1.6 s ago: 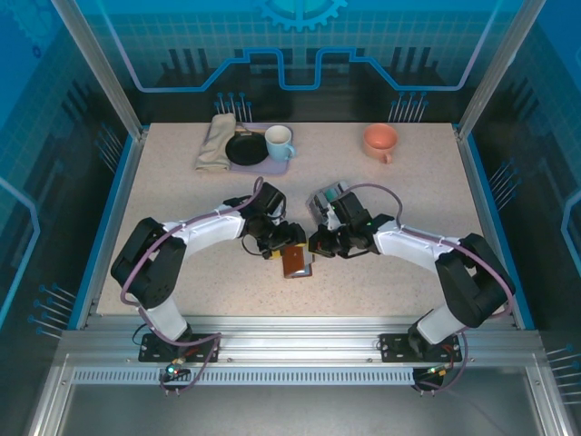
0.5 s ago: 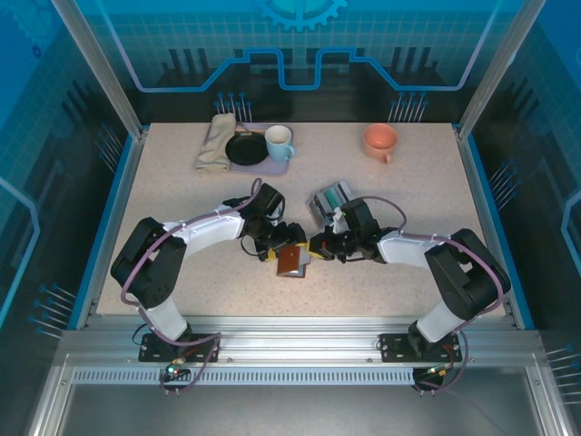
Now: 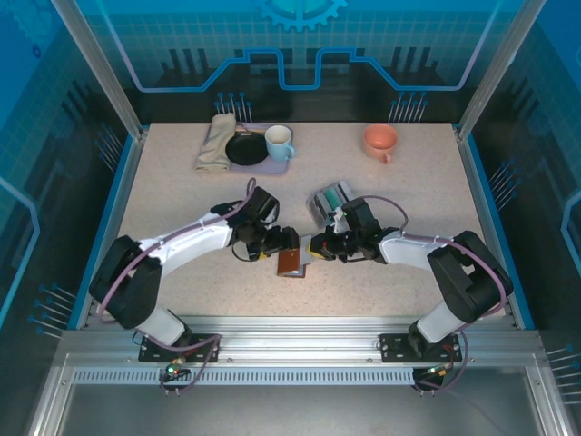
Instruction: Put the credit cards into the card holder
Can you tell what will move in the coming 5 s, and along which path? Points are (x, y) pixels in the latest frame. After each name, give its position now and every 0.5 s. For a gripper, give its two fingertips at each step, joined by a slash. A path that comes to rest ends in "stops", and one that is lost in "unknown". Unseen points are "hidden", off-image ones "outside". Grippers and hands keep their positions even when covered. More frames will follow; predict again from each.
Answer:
brown leather card holder: (291, 261) (292, 257) (293, 254) (294, 250) (296, 248) (298, 245) stops
silver card with black stripe: (309, 250) (309, 248) (309, 246) (311, 245) (316, 247) (321, 249) (313, 232) (318, 237) stops
robot's left gripper: (270, 255)/(295, 249) (273, 265)/(297, 277) (281, 259)/(298, 273) (288, 263)/(289, 264) (288, 250)/(289, 250) (289, 250)/(289, 250) (285, 248)/(286, 247) stops
robot's right gripper: (308, 250)/(308, 250) (307, 248)/(307, 248) (307, 247)/(307, 247) (307, 246)/(307, 246) (317, 248)/(317, 249) (325, 248)/(325, 248) (315, 232)/(315, 232) (319, 238)/(319, 238) stops

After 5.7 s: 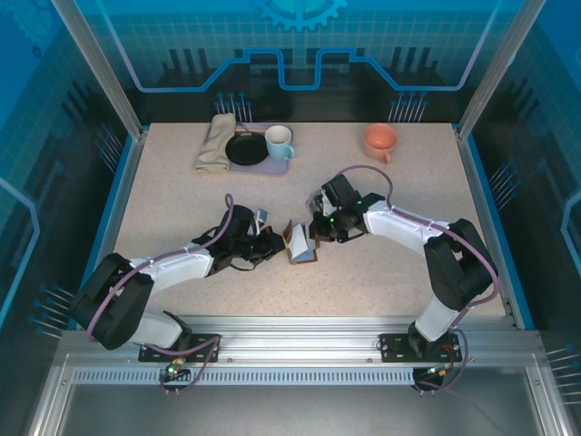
silver card with black stripe: (312, 236) (310, 236) (300, 243) (297, 246) (300, 248) (305, 248) stops
robot's left gripper: (286, 247)/(286, 246) (294, 250)/(294, 250) (280, 254)/(280, 253) (258, 270)/(270, 261) (263, 258)/(276, 249) (268, 258)/(281, 250) (278, 252)/(279, 251) (276, 255)/(278, 254) (273, 259)/(276, 258) stops
robot's right gripper: (312, 236)/(312, 237) (309, 237)/(309, 237) (299, 244)/(299, 244) (295, 246)/(295, 246) (300, 247)/(301, 247) (306, 246)/(306, 246) (311, 244)/(311, 244) (309, 245)/(309, 245) stops

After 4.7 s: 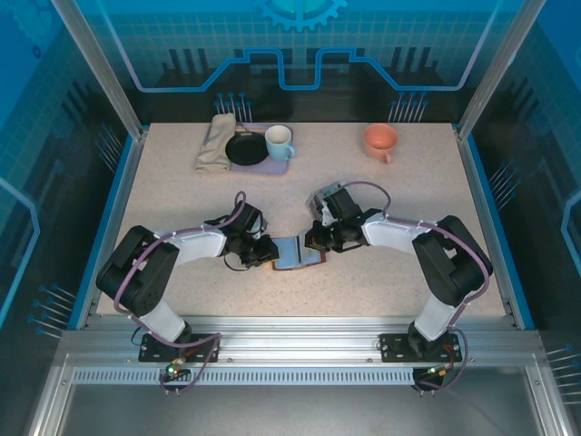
silver card with black stripe: (307, 247) (306, 247) (305, 247) (306, 248) (301, 250) (299, 251) (298, 251) (296, 251) (293, 251) stops
robot's right gripper: (305, 245)/(306, 246) (306, 246)/(306, 246) (304, 247)/(305, 247) (305, 249)/(305, 249) (301, 250)/(301, 250) (299, 251)/(299, 251) (296, 252)/(296, 252) (293, 252)/(300, 254) (297, 252)/(297, 252) (294, 252)/(294, 252) (286, 253)/(288, 254)

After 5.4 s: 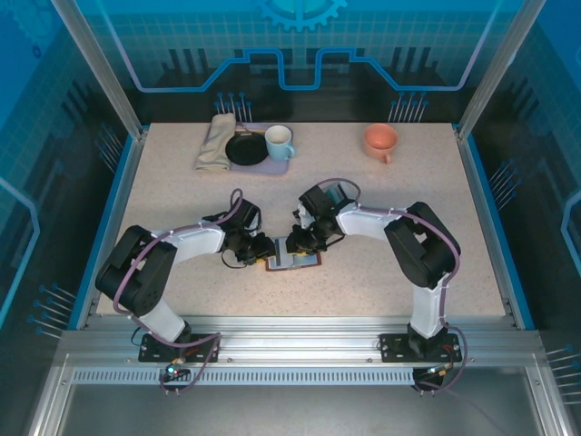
robot's left gripper: (266, 258)/(273, 255) (267, 257)/(272, 255) (267, 257)/(270, 255) (268, 256)/(270, 255) (269, 256)/(272, 255) (270, 256)/(271, 255) (267, 250)/(278, 247) (267, 246)/(281, 242) stops
robot's right gripper: (288, 253)/(293, 253) (286, 252)/(289, 253) (293, 249)/(302, 250) (317, 253)/(322, 253) (291, 241)/(293, 240) (304, 255)/(307, 255) (307, 213)/(317, 211) (317, 211)/(327, 206) (318, 208)/(329, 202) stops

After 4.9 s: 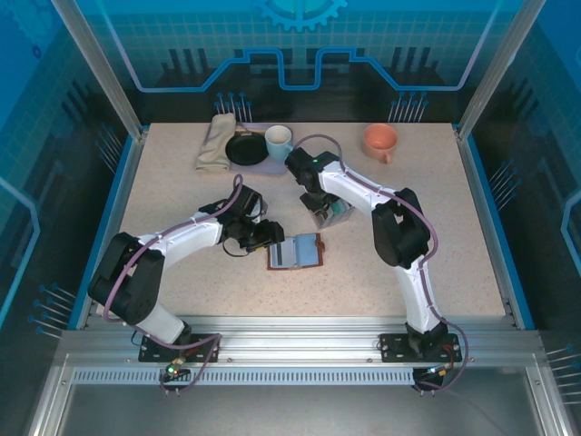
plain black card: (322, 213) (323, 213) (323, 213) (325, 213) (326, 212) (326, 212) (327, 211) (328, 209) (324, 203) (313, 195) (305, 191)
dark card with printed markings: (322, 213) (323, 213) (323, 213) (325, 213) (326, 212) (326, 212) (327, 211) (328, 209) (324, 203) (313, 195) (305, 191)
robot's left gripper: (267, 245)/(282, 241) (267, 245)/(282, 241) (268, 246)/(282, 241) (268, 246)/(282, 241) (268, 246)/(282, 241) (268, 246)/(282, 241) (268, 246)/(282, 241) (268, 246)/(282, 241) (272, 242)/(286, 236) (289, 213)/(300, 198) (301, 194)/(303, 190)
robot's right gripper: (321, 208)/(330, 202) (323, 207)/(330, 201) (324, 205)/(330, 200) (326, 205)/(330, 203) (326, 203)/(331, 199) (323, 209)/(332, 202) (328, 204)/(334, 199) (330, 201)/(331, 201) (328, 199)/(328, 199) (317, 193)/(317, 193) (314, 190)/(314, 190)

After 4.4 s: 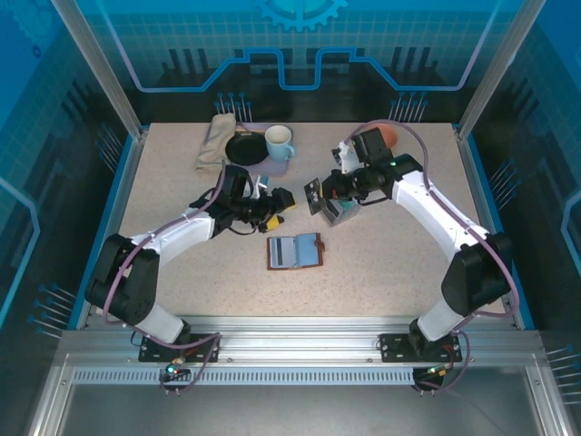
plain black card: (315, 196) (307, 192) (303, 189) (304, 190) (299, 192) (289, 202) (277, 217) (277, 217) (277, 217) (281, 239) (283, 245)
dark card with printed markings: (315, 196) (307, 192) (304, 189) (305, 189) (314, 188) (326, 193) (336, 202) (334, 207) (331, 209) hidden hidden
robot's left gripper: (283, 220)/(297, 205) (300, 196)/(304, 189) (302, 192)/(302, 191) (302, 192)/(303, 190) (301, 191)/(301, 189) (284, 203)/(284, 203) (277, 218)/(277, 218) (277, 218)/(277, 218) (277, 218)/(277, 218) (278, 240)/(279, 240) (286, 246)/(287, 246)
robot's right gripper: (322, 194)/(322, 194) (313, 190)/(313, 190) (307, 191)/(311, 194) (310, 192)/(312, 193) (315, 190)/(318, 191) (334, 182)/(335, 183) (328, 195)/(329, 195) (331, 201)/(332, 200) (330, 202)/(336, 198) (313, 221)/(329, 214) (310, 249)/(329, 241)

